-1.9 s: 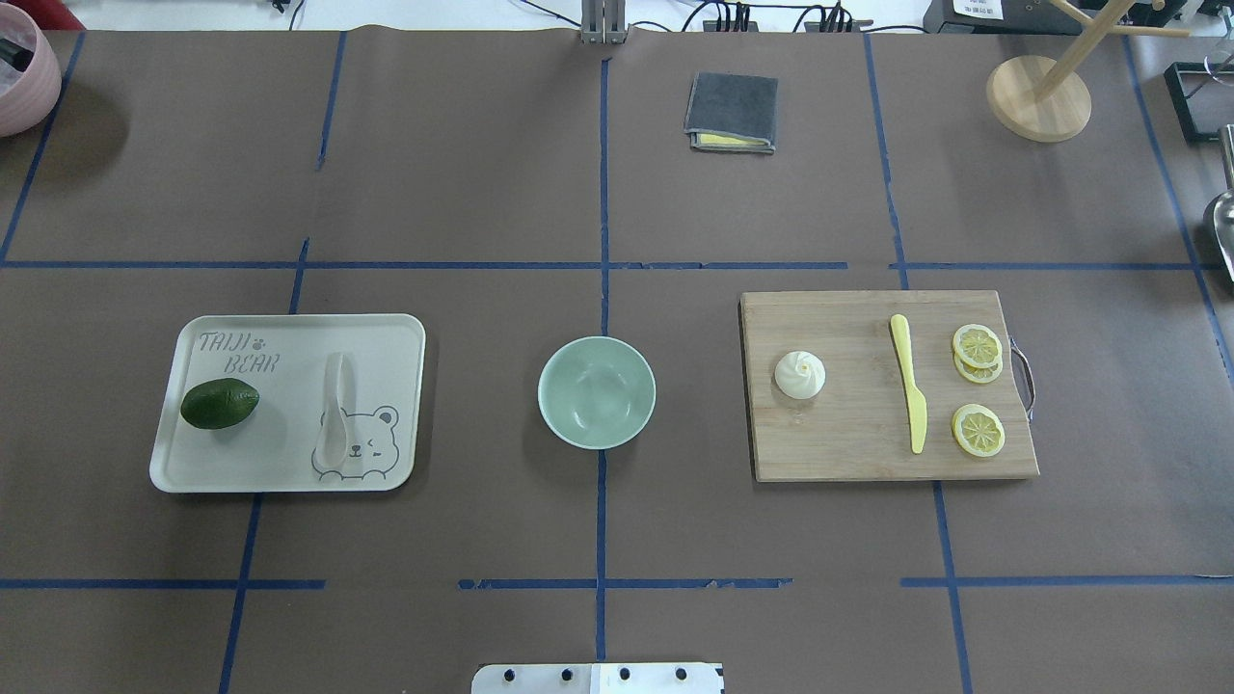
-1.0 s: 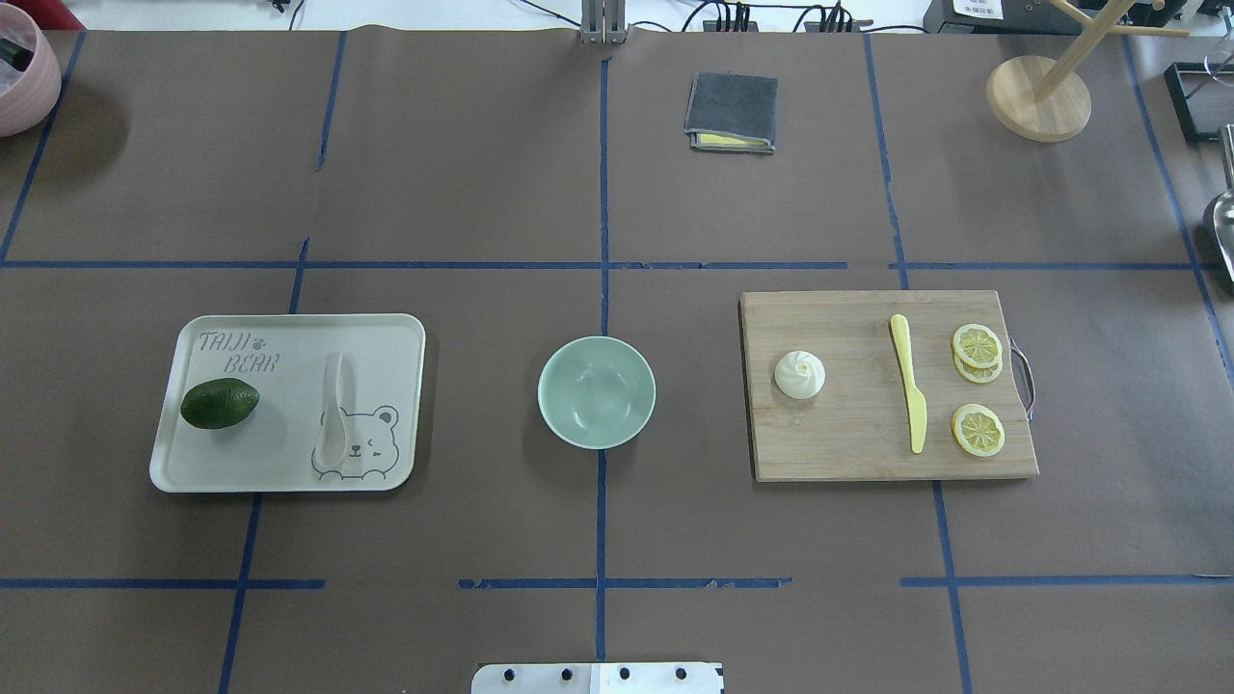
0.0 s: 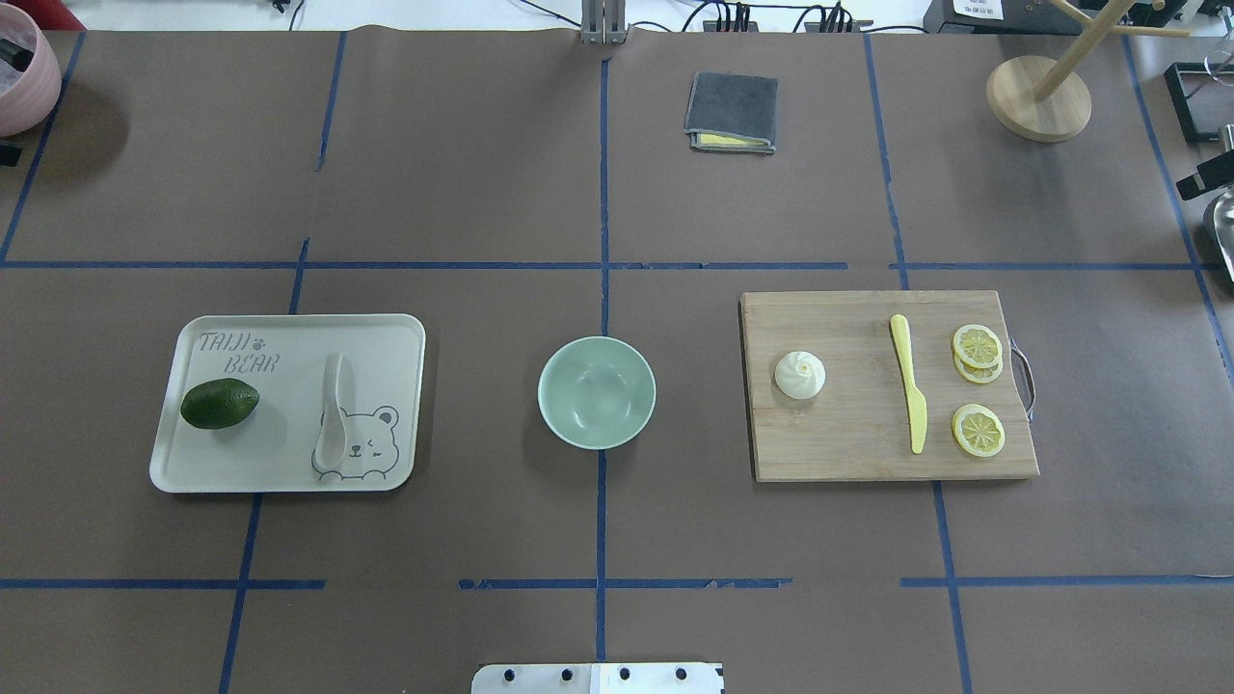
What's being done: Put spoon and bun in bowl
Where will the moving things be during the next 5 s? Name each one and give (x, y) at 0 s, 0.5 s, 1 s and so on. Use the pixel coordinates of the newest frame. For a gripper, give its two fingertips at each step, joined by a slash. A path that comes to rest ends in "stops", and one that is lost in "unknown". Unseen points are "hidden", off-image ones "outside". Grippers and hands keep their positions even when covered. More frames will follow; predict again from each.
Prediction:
white soup spoon: (334, 413) (334, 413) (334, 413) (334, 413) (334, 413) (334, 413) (333, 412) (368, 407) (460, 401) (553, 395) (585, 390)
robot's left gripper: outside/(37, 153) (107, 201)/(167, 233) (195, 316)/(264, 324) (295, 356)/(356, 356) (319, 381)/(372, 380) (322, 383)/(367, 383) (340, 383)/(351, 383) (366, 374)/(377, 373) (488, 341)/(500, 337) (576, 360)/(587, 354) (568, 378)/(584, 370)

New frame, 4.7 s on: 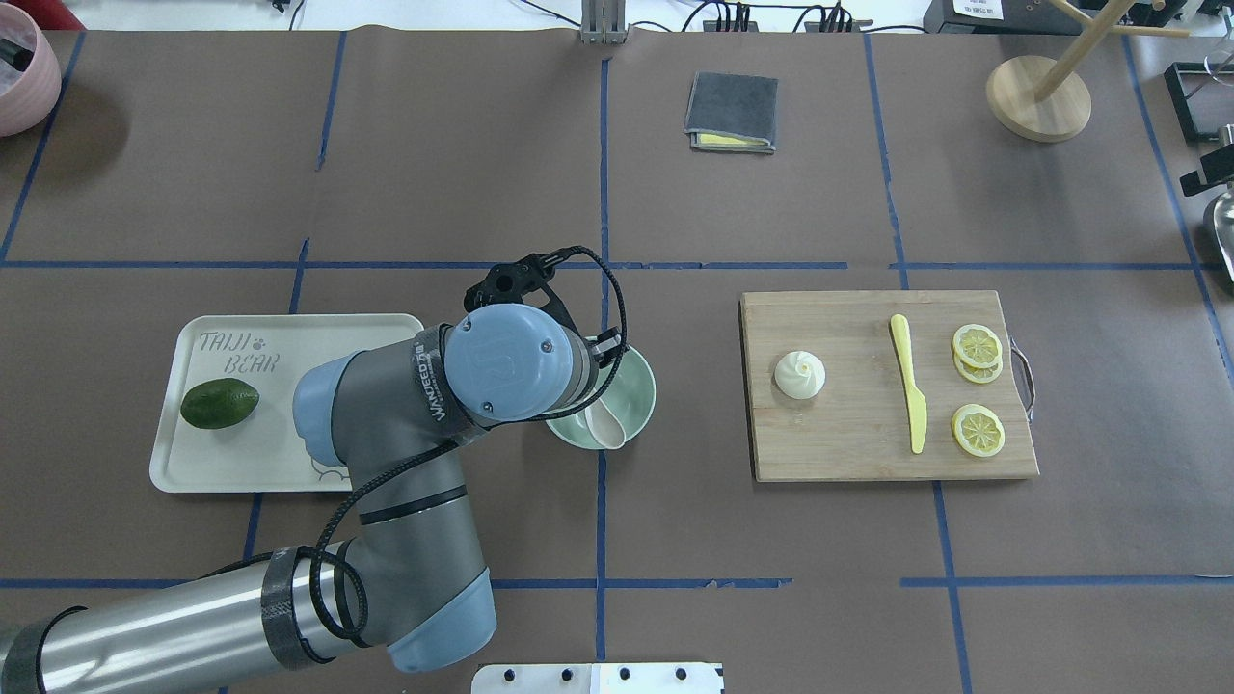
white steamed bun: (798, 374) (798, 374) (798, 374) (798, 374) (798, 374) (798, 374) (798, 374) (798, 374) (798, 374) (798, 376) (731, 358)
robot's left gripper: (576, 372)/(588, 366) (559, 381)/(590, 366) (476, 341)/(552, 330) (273, 200)/(348, 231) outside outside outside outside outside outside outside
robot's right gripper: (1186, 187)/outside (1188, 190)/outside (1186, 184)/outside (1170, 169)/outside (1097, 184)/(1163, 167) (949, 234)/(1018, 220) (791, 321)/(861, 305) (757, 370)/(817, 354) (771, 380)/(823, 366) (787, 375)/(800, 372) (728, 356)/(741, 353)

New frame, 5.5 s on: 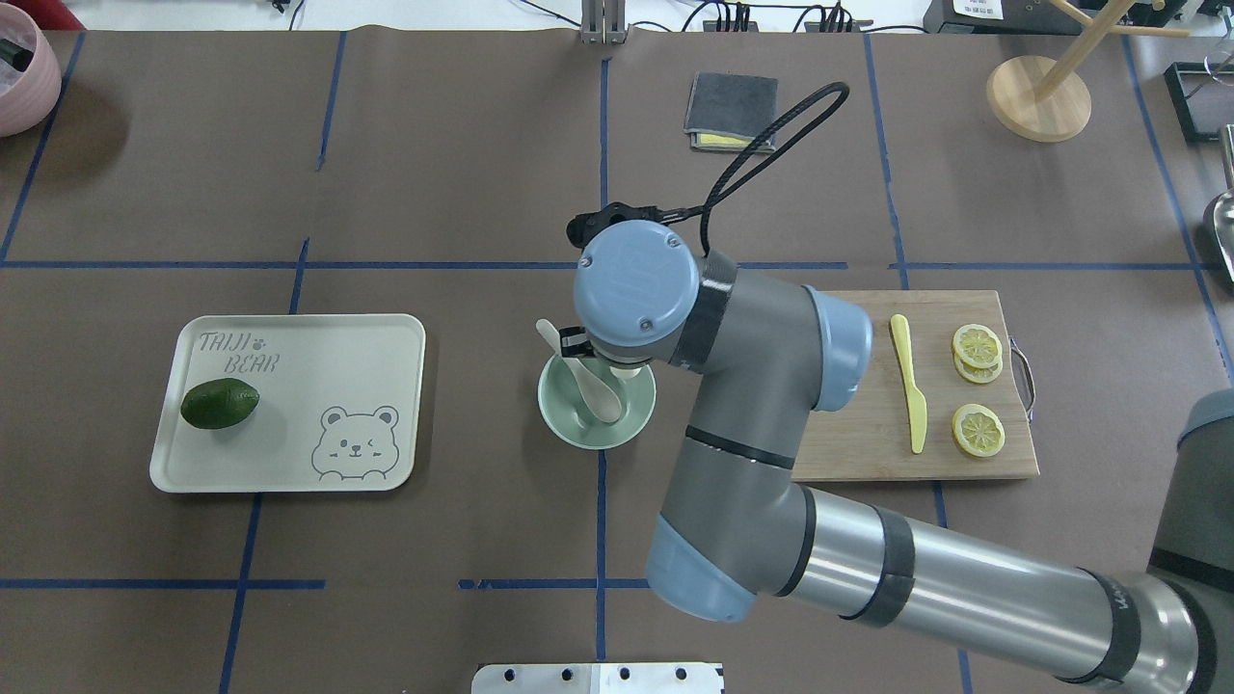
white steamed bun: (623, 355) hidden hidden (575, 399) stops
robot's right gripper: (623, 348)/(631, 347) (576, 391)/(601, 387) (552, 395)/(624, 383) (557, 371)/(632, 358) (648, 269)/(726, 250) (943, 147)/(1012, 112) outside outside outside outside outside

